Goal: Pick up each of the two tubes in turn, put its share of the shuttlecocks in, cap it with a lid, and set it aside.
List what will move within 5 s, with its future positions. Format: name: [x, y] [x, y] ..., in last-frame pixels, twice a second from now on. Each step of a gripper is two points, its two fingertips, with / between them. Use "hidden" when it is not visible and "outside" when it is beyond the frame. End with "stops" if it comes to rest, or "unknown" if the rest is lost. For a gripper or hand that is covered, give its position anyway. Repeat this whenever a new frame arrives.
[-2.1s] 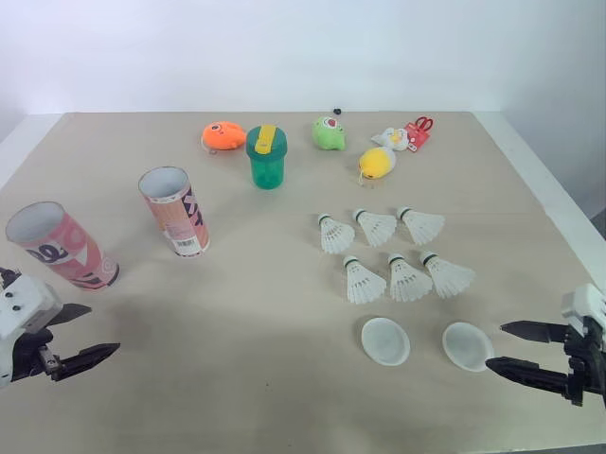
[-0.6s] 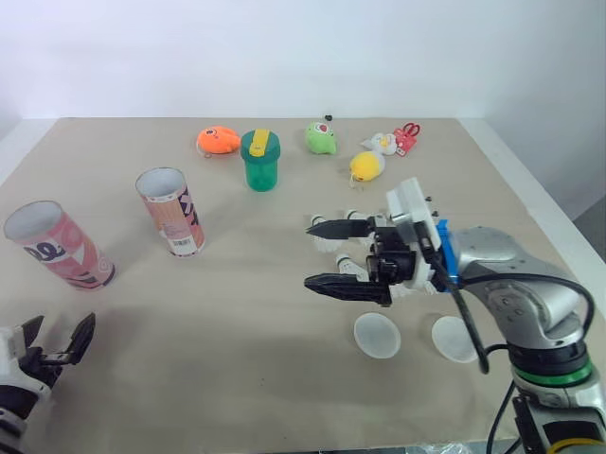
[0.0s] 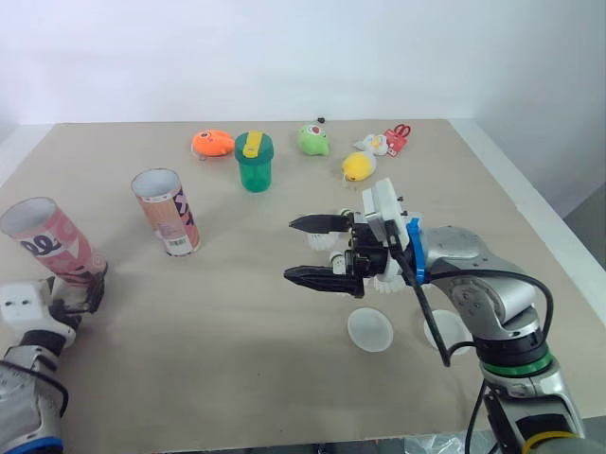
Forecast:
pink tube: [57, 243] [59, 242] [61, 240] [78, 250] [106, 268] [132, 287] [150, 303] [157, 301] [160, 299] [167, 295] [183, 283]
white shuttlecock: [348, 274] [348, 274] [348, 274] [347, 275] [346, 276] [345, 276] [345, 276] [345, 276] [343, 272] [329, 266] [260, 250]
left gripper: [55, 275]/[107, 264] [62, 264]/[113, 253] [65, 260]/[115, 249] [83, 268]/[123, 270] [111, 287]/[133, 308] [129, 303]/[136, 336] [134, 311]/[132, 345] [140, 308]/[139, 342] [143, 307]/[143, 341] [151, 302]/[150, 336] [165, 291]/[166, 324]
right gripper: [289, 224]/[283, 273] [288, 220]/[278, 267] [288, 222]/[278, 268] [307, 239]/[293, 283] [339, 267]/[317, 310] [353, 283]/[324, 319] [343, 281]/[310, 303] [346, 276]/[309, 283] [339, 277]/[317, 279] [329, 275]/[319, 277] [271, 263]/[266, 267]

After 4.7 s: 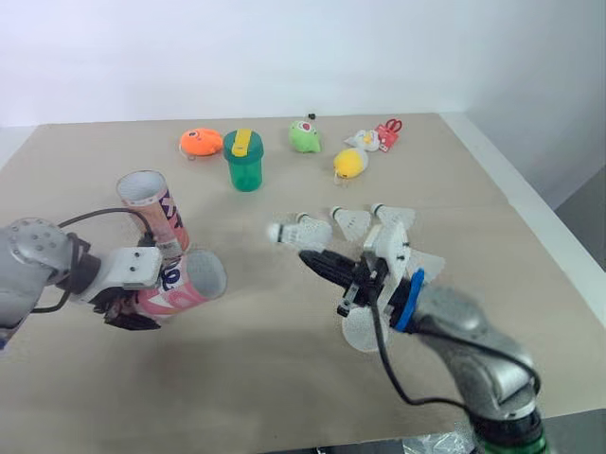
white shuttlecock: [295, 235] [236, 260] hidden hidden hidden hidden hidden hidden hidden hidden hidden
white shuttlecock: [313, 232] [313, 232] [310, 232] [308, 232] [305, 226] [299, 222] [255, 244] hidden hidden hidden hidden
left gripper: [161, 294]/[161, 327] [169, 288]/[169, 322] [167, 291]/[168, 324] [167, 293]/[168, 326] [167, 293]/[168, 326] [167, 293]/[168, 326] [167, 293]/[168, 326] [168, 293]/[170, 326] [169, 296]/[170, 329] stops
right gripper: [306, 250]/[298, 253] [248, 271]/[245, 277] [289, 248]/[269, 262] [316, 227]/[282, 246] [307, 226]/[287, 237] [296, 225]/[289, 230] [259, 254]/[255, 260] [226, 245]/[218, 285] [321, 256]/[294, 292] [377, 270]/[341, 291] [379, 271]/[341, 279]

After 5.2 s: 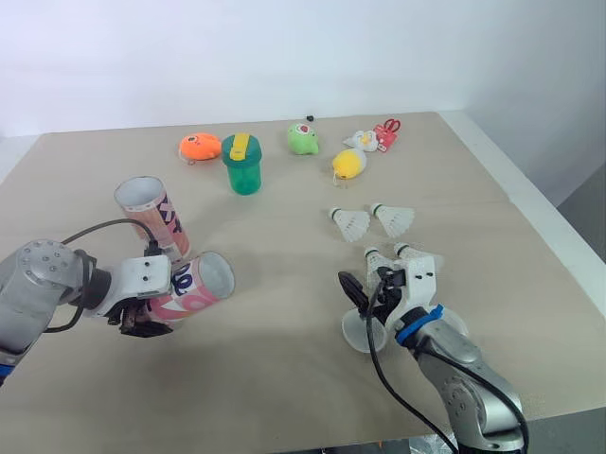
pink tube: [189, 289] [190, 288] [191, 288] [193, 286] [192, 286] [191, 288] [191, 287] [189, 288] [206, 277] [268, 254] [281, 254]
white shuttlecock: [383, 270] [381, 266] [367, 265] [295, 250] [242, 266] [220, 274] [210, 277] hidden hidden [273, 246] [285, 246]
left gripper: [172, 297]/[173, 330] [173, 296]/[175, 329] [174, 296]/[176, 329] [176, 295]/[178, 328] [176, 294]/[178, 327] [174, 296]/[176, 329] [174, 296]/[176, 329] [173, 296]/[175, 329] [193, 283]/[199, 314] [260, 270]/[271, 295] [275, 270]/[285, 296]
right gripper: [378, 269]/[339, 272] [372, 267]/[345, 266] [360, 270]/[348, 269] [295, 261]/[289, 265] [241, 268]/[238, 292] [241, 257]/[240, 270] [199, 268]/[201, 273] [180, 281]/[183, 286] [200, 267]/[203, 272] [262, 229]/[266, 237] [276, 228]/[280, 236]

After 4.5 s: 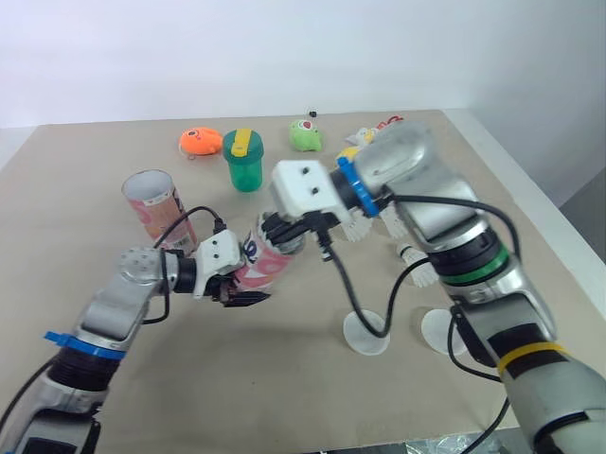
pink tube: [268, 254] [281, 254] [294, 254] [295, 261] [286, 263] [282, 266] stops
white shuttlecock: [273, 246] [285, 246] [297, 247] [296, 253] [287, 254] [283, 256] [281, 257] [283, 257] hidden hidden hidden
white round lid: [366, 332] [366, 332] [366, 332] [366, 332] [362, 329] [361, 327] [351, 302] [310, 213] [290, 240] [281, 245] [285, 245]
left gripper: [260, 270]/[271, 295] [275, 270]/[285, 296] [289, 271]/[300, 297] [301, 275]/[314, 301] [296, 275]/[307, 302] [293, 277]/[304, 303] stops
right gripper: [262, 229]/[266, 237] [276, 228]/[280, 236] [291, 228]/[294, 234] [313, 184]/[316, 191] [341, 268]/[345, 309] [348, 296]/[350, 323] [340, 281]/[341, 287] [303, 184]/[301, 191] [277, 219]/[278, 225] [268, 225]/[269, 232] [273, 225]/[274, 232]

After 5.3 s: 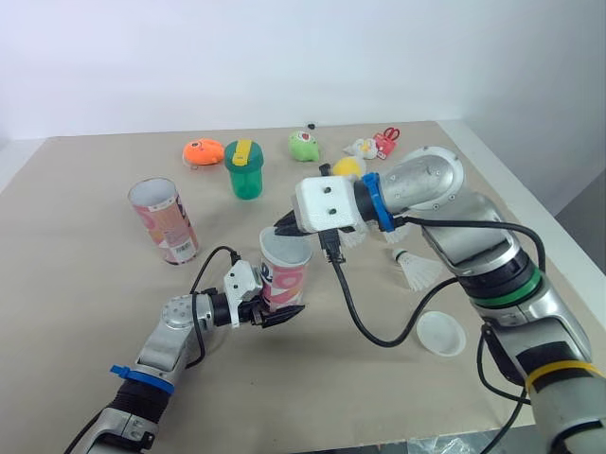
pink tube: [285, 269] [285, 270] [285, 270] [284, 270] [284, 270] [286, 271] [287, 275] [283, 276] [260, 275] [258, 275] [264, 274]
white round lid: [286, 246] [286, 247] [286, 247] [285, 247] [285, 248] [287, 250] [288, 254] [284, 255] [259, 252] [256, 253] [263, 253]
left gripper: [294, 280]/[305, 306] [294, 280]/[306, 307] [294, 280]/[306, 307] [294, 280]/[305, 307] [295, 280]/[306, 307] [295, 282]/[307, 309] [295, 285]/[306, 312] [290, 283]/[302, 315] [252, 282]/[264, 320] [239, 290]/[250, 330] [243, 290]/[254, 331]
right gripper: [274, 226]/[275, 233] [275, 228]/[276, 235] [275, 229]/[276, 236] [268, 209]/[273, 243] [262, 204]/[269, 243] [272, 239]/[274, 245] [279, 251]/[281, 256] [298, 226]/[298, 262] [315, 261]/[306, 305] [291, 280]/[278, 323] [278, 280]/[264, 320]

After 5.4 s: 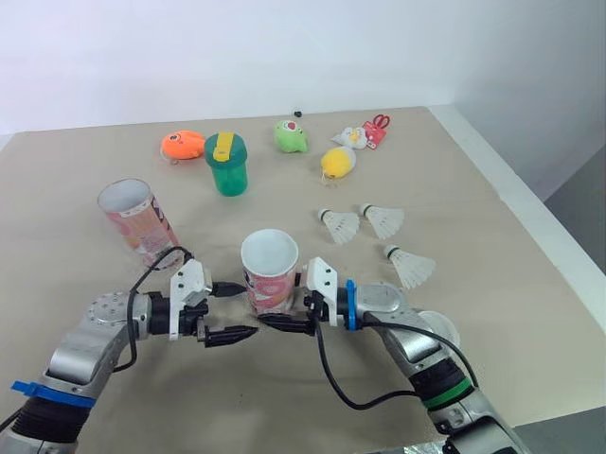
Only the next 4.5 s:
pink tube: [270, 272] [433, 229] [536, 218] [546, 250] [546, 262] [546, 270] [542, 248] [538, 249] [534, 250] [530, 251]
white round lid: [269, 252] [457, 200] [572, 185] [578, 222] [581, 236] [579, 244] [577, 220] [571, 220] [565, 220] [559, 220]
left gripper: [247, 288]/[259, 329] [306, 256]/[322, 298] [346, 238]/[366, 281] [356, 241]/[377, 285] [357, 245]/[377, 289] stops
right gripper: [273, 280]/[257, 317] [416, 246]/[384, 267] [509, 236]/[469, 247] [522, 260]/[485, 269] [521, 271]/[484, 281] [521, 281]/[482, 292] [515, 258]/[477, 268] [513, 261]/[476, 272] [511, 264]/[474, 276] [509, 267]/[472, 280]

